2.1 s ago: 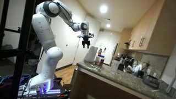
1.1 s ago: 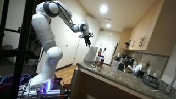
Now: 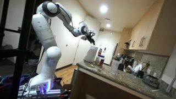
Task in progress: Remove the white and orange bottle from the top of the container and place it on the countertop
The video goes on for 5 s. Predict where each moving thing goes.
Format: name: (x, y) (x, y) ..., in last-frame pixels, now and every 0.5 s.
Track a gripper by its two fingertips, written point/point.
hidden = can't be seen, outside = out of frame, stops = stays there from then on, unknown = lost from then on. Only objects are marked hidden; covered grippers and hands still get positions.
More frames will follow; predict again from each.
gripper: (95, 45)/(92, 43) (94, 44)/(91, 43) (94, 45)/(91, 44) (94, 45)/(91, 44) (94, 45)/(91, 44) (91, 43)/(89, 42) (91, 43)/(90, 42) (88, 44)/(88, 43) stops

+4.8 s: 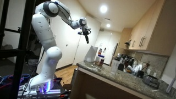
gripper: (88, 44)/(89, 43) (90, 45)/(90, 44) (93, 50)/(94, 49) (94, 49)/(94, 48) (98, 47)/(97, 46) (98, 48)/(95, 46) (98, 50)/(95, 48) (99, 49)/(95, 47) (99, 48)/(96, 46) (99, 48)/(96, 46) (99, 50)/(95, 50)

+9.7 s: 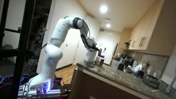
gripper: (100, 52)/(97, 51) (100, 52)/(97, 51) (99, 52)/(96, 51) (102, 53)/(100, 52) (103, 54)/(102, 52) (103, 54)/(102, 53) (104, 53)/(103, 52) (103, 53)/(103, 51) (100, 53)/(101, 50) (99, 48)/(100, 46) (101, 49)/(102, 47)

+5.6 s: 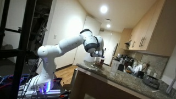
gripper: (99, 50)/(101, 48) (98, 51)/(100, 49) (97, 52)/(100, 50) (97, 51)/(100, 50) (101, 48)/(104, 48) (101, 49)/(103, 49) (101, 48)/(103, 49) (101, 49)/(103, 49) (101, 51)/(104, 51) stops

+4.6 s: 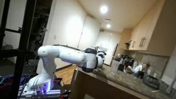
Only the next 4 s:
gripper: (101, 51)/(104, 52) (100, 51)/(103, 52) (99, 53)/(104, 55) (102, 54)/(107, 56) (102, 54)/(106, 56) (99, 53)/(104, 54) (98, 52)/(103, 54) (98, 52)/(103, 53) (100, 53)/(105, 55)

